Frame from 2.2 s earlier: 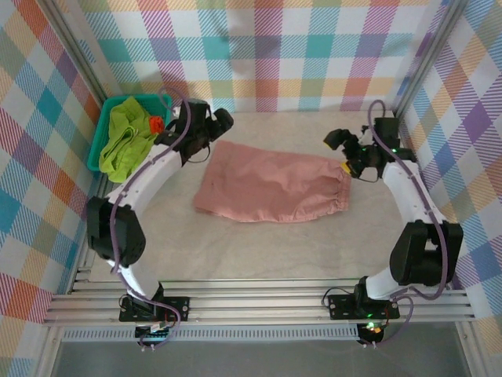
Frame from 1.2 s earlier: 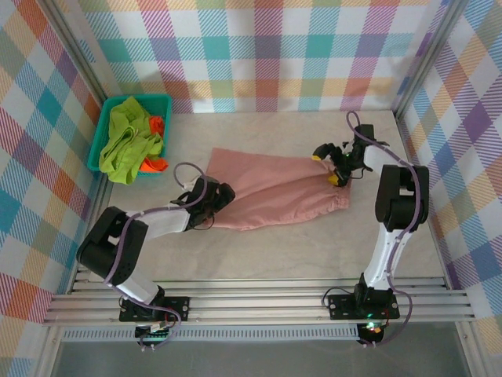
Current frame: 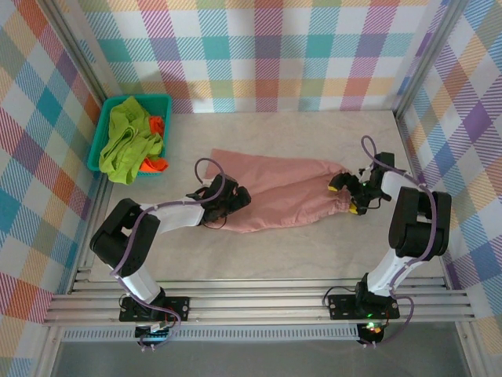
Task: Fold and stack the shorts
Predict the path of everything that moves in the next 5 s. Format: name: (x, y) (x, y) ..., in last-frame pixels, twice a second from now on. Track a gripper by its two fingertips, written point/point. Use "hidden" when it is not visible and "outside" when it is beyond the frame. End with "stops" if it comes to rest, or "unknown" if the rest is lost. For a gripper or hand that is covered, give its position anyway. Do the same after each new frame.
pink shorts: (269, 192) (270, 192) (270, 192) (269, 191) (269, 189) (276, 191) (289, 196) (279, 200) (271, 204) (266, 210) (268, 210)
robot's left gripper: (222, 209)/(244, 198) (223, 209)/(245, 197) (222, 209)/(245, 197) (222, 209)/(244, 198) (221, 209)/(244, 198) (217, 208)/(240, 197) (222, 210)/(243, 200) (230, 216)/(241, 210) (230, 217)/(238, 211) (229, 217)/(239, 208) (201, 202)/(221, 186)
robot's right gripper: (330, 188)/(346, 206) (329, 191)/(344, 209) (331, 196)/(346, 215) (335, 197)/(342, 210) (341, 192)/(342, 193) (345, 173)/(347, 173) (334, 156)/(336, 155) (293, 171)/(295, 170) (264, 192)/(265, 191) (238, 203)/(253, 201) (256, 172)/(277, 176)

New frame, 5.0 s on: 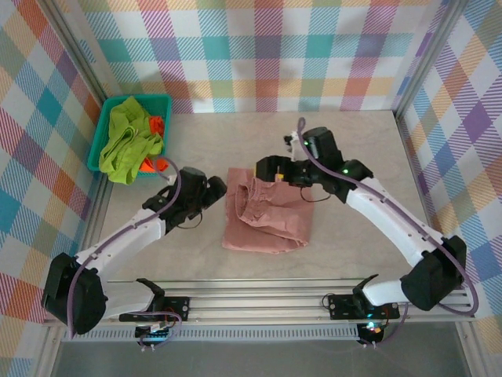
pink shorts: (268, 210) (268, 210) (266, 208) (263, 204) (246, 211) stops
robot's left gripper: (200, 203)/(221, 187) (241, 198)/(261, 189) (251, 196)/(261, 192) (258, 172)/(259, 171) (224, 198)/(227, 197) (217, 164)/(237, 153) (229, 192)/(246, 178) (227, 186)/(244, 173) (225, 197)/(243, 185) (224, 222)/(242, 210) (225, 218)/(243, 206)
robot's right gripper: (255, 172)/(277, 176) (276, 202)/(296, 212) (277, 208)/(296, 219) (288, 201)/(307, 212) (292, 197)/(313, 206) (276, 203)/(294, 211) (251, 217)/(269, 227) (257, 224)/(275, 233) (248, 162)/(265, 172) (241, 167)/(258, 179) (252, 165)/(269, 176)

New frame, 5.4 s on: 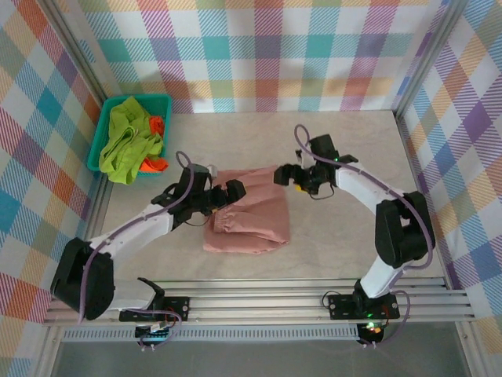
pink shorts: (248, 210) (247, 209) (248, 207) (260, 205) (326, 201) (359, 200) (370, 200) stops
robot's left gripper: (223, 202)/(244, 192) (222, 218)/(243, 208) (223, 217)/(243, 207) (215, 213)/(236, 202) (210, 210)/(231, 200) (204, 209)/(226, 198) (198, 201)/(221, 190) (132, 145)/(161, 129) (110, 138)/(138, 130) (117, 138)/(129, 137) (104, 104)/(105, 104)
robot's right gripper: (275, 182)/(294, 188) (276, 202)/(291, 208) (272, 199)/(280, 203) (293, 197)/(294, 197) (359, 187)/(359, 187) (391, 181)/(392, 181) (386, 169)/(416, 163) (327, 176)/(354, 178) (315, 185)/(338, 189) stops

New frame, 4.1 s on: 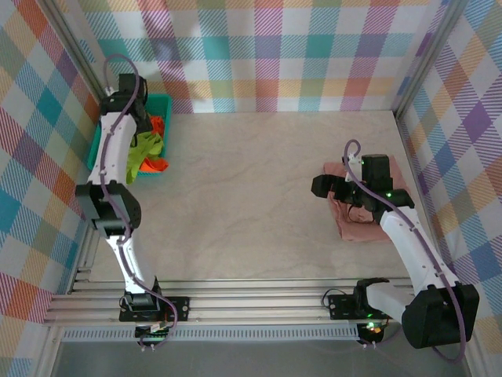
lime green shorts: (128, 141) (129, 141) (131, 141) (154, 133) (182, 123) (227, 141) (251, 156) (236, 172) (226, 186) (226, 188) (238, 185)
orange shorts: (144, 147) (145, 148) (146, 149) (140, 155) (133, 162) stops
robot's left gripper: (110, 133)/(137, 127) (118, 137)/(125, 136) (97, 93)/(98, 92) (97, 42)/(98, 41) (183, 20)/(183, 20) (223, 35)/(224, 35) (235, 96)/(235, 95) (177, 146)/(178, 146) (132, 168)/(154, 158) (168, 203)/(185, 192) (169, 202)/(187, 190)
robot's right gripper: (314, 185)/(337, 189) (313, 186)/(336, 190) (312, 184)/(334, 189) (311, 181)/(332, 186) (314, 175)/(335, 179) (316, 176)/(337, 179) (310, 180)/(331, 184) (292, 194)/(315, 195) (269, 193)/(293, 188) (249, 178)/(271, 171) (262, 169)/(263, 168)

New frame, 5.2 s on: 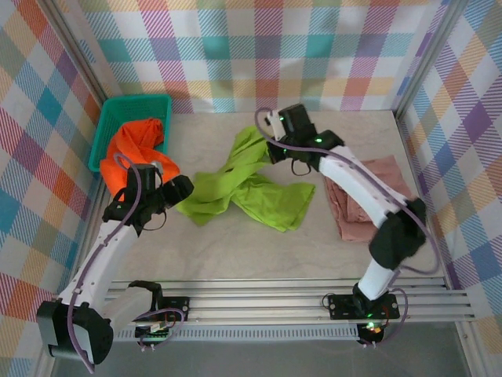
lime green shorts: (245, 184) (286, 185) (278, 197) (275, 192) (239, 149) (239, 159) (251, 173) (249, 173) (249, 173) (241, 169) (235, 170)
robot's left gripper: (172, 196)/(189, 185) (197, 186)/(216, 179) (239, 196)/(256, 194) (247, 168)/(247, 168) (203, 90)/(203, 90) (217, 81)/(220, 81) (199, 127)/(228, 124) (162, 213)/(186, 202) (174, 216)/(186, 209) (168, 180)/(170, 179) (143, 193)/(168, 178)
robot's right gripper: (271, 146)/(272, 146) (279, 126)/(280, 126) (289, 148)/(289, 147) (295, 140)/(296, 140) (301, 126)/(302, 126) (302, 122)/(303, 122) (295, 130)/(318, 131) (285, 186)/(305, 191) (287, 193)/(307, 197) (290, 193)/(310, 198) (287, 196)/(307, 200)

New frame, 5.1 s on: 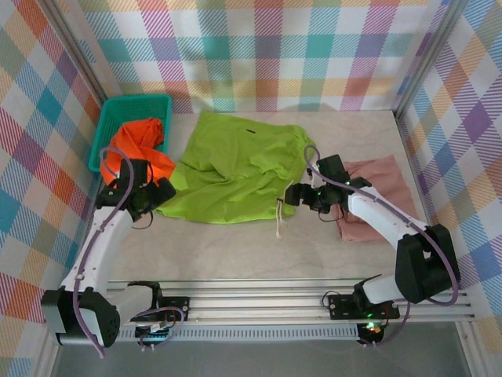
lime green shorts: (235, 170) (235, 170) (234, 169) (234, 168) (240, 178) (241, 180) (241, 181) (242, 180) (243, 179) (238, 180) (224, 186)
robot's left gripper: (144, 207)/(167, 191) (155, 225)/(174, 207) (155, 224)/(175, 206) (156, 222)/(175, 204) (158, 225)/(177, 207) (158, 244)/(173, 227) (161, 244)/(169, 236) (162, 224)/(167, 219) (169, 224)/(170, 223) (155, 199)/(155, 199) (128, 174)/(128, 174)
robot's right gripper: (287, 199)/(307, 205) (284, 207)/(298, 214) (284, 209)/(292, 214) (287, 210)/(288, 211) (303, 201)/(304, 201) (307, 206)/(307, 206) (307, 207)/(308, 208) (308, 207)/(308, 207) (308, 208)/(309, 208) (313, 206)/(313, 207) (321, 193)/(322, 193)

